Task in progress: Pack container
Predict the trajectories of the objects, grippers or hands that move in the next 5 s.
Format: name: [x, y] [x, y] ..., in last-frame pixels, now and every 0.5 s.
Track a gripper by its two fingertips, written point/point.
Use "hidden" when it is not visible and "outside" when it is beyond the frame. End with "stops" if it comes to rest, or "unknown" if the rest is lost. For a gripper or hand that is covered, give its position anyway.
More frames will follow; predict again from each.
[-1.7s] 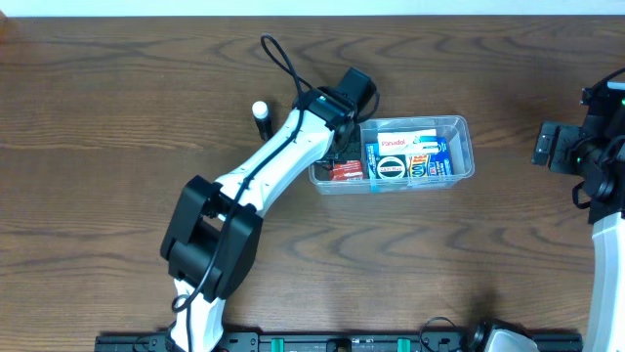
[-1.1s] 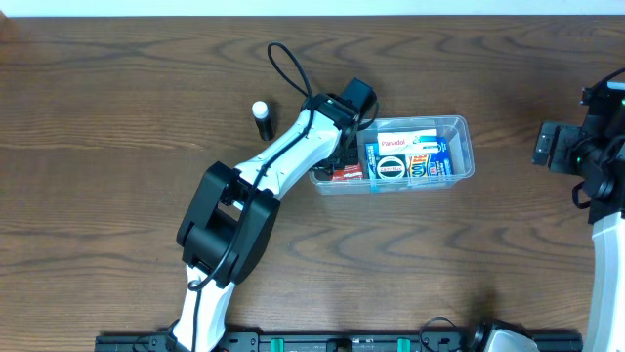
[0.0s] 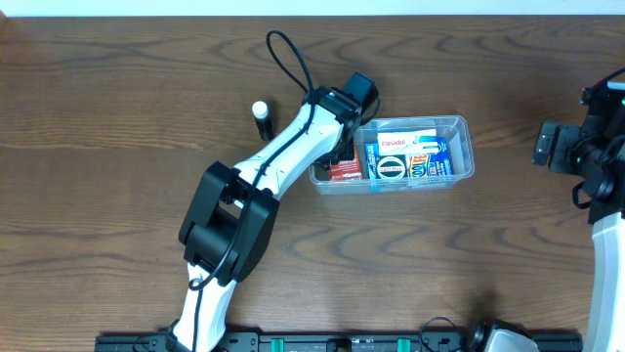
robot's left gripper: [322, 156]/[322, 156] [323, 154]/[324, 154] [321, 157]/[322, 157] [326, 156]/[327, 156] [324, 156]/[324, 156] [321, 162]/[322, 162] [326, 161]/[327, 161] [332, 162]/[333, 161] [335, 162]/[336, 162] [298, 102]/[299, 102] [216, 75]/[217, 75]

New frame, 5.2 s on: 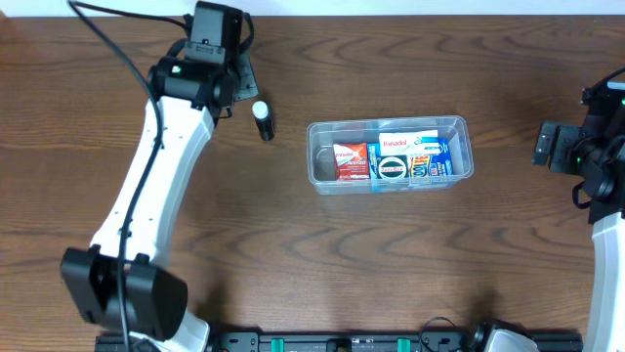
robot's left gripper: [222, 79]/[235, 76] [233, 86]/[251, 83] [240, 100]/[266, 96] [252, 108]/[277, 104] [253, 107]/[277, 104] [250, 108]/[272, 105] [250, 108]/[272, 104] [255, 110]/[270, 107] [255, 109]/[266, 107] [253, 110]/[264, 108] [259, 91]/[272, 90]

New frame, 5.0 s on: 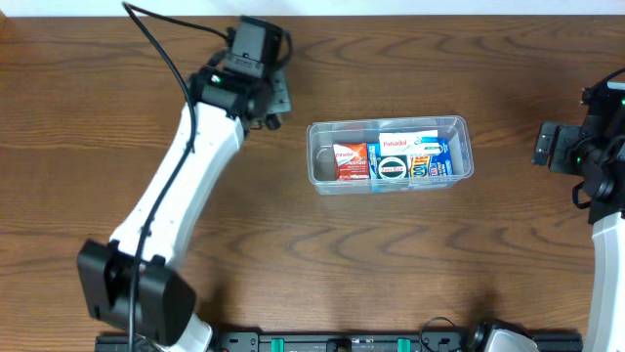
dark bottle with white cap: [268, 110] [300, 125] [326, 140] [324, 149] [322, 157] stops
robot's left gripper: [259, 91]/[272, 90] [316, 107]/[329, 108] [325, 119]/[338, 120] [321, 127]/[333, 129] [320, 138]/[332, 139] [315, 137]/[339, 140] [314, 132]/[340, 135] [260, 99]/[302, 98] [152, 117]/[202, 103] [143, 121]/[192, 103] [135, 122]/[187, 91]

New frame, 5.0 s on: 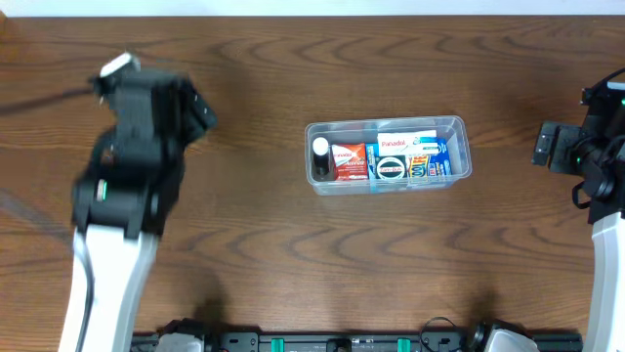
robot's left gripper: [135, 122]/[187, 91] [139, 198]/[184, 170] [146, 201]/[190, 175] [154, 213]/[196, 193] [166, 213]/[207, 198] [175, 206]/[218, 195] [162, 208]/[205, 193] stops
robot's right gripper: [545, 132]/[607, 141] [545, 132]/[607, 141] [545, 132]/[607, 141] [545, 132]/[607, 141] [545, 132]/[607, 141] [545, 132]/[607, 141] [545, 132]/[607, 141] [545, 132]/[607, 141] [537, 101]/[597, 106] [516, 115]/[573, 104] [492, 188]/[555, 165]

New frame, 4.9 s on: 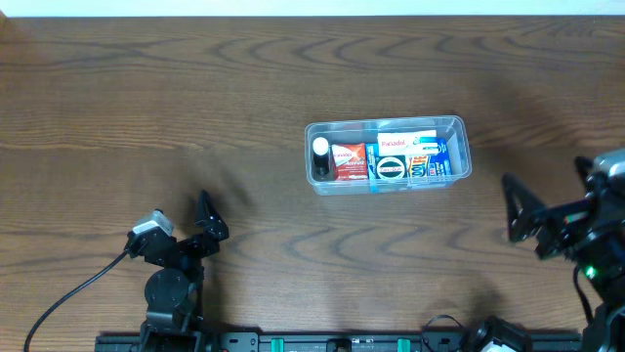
robot's right gripper: [507, 174]/[573, 158] [453, 227]/[502, 180] [432, 265]/[474, 204] [454, 288]/[522, 225] [558, 262]/outside [572, 267]/outside [535, 223]/[617, 217] [496, 229]/[562, 223] [467, 203]/[516, 206] [452, 199]/[495, 204] [462, 200]/[501, 215]

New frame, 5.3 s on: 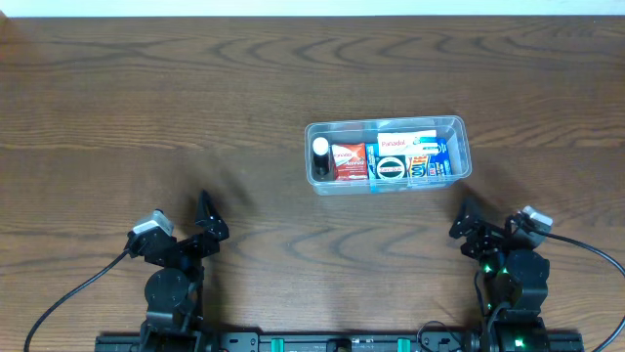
robot's right gripper: [469, 199]/[508, 217] [460, 196]/[504, 205] [439, 201]/[486, 196] [440, 207]/[486, 205] [439, 210]/[484, 208] [440, 207]/[487, 202] stops

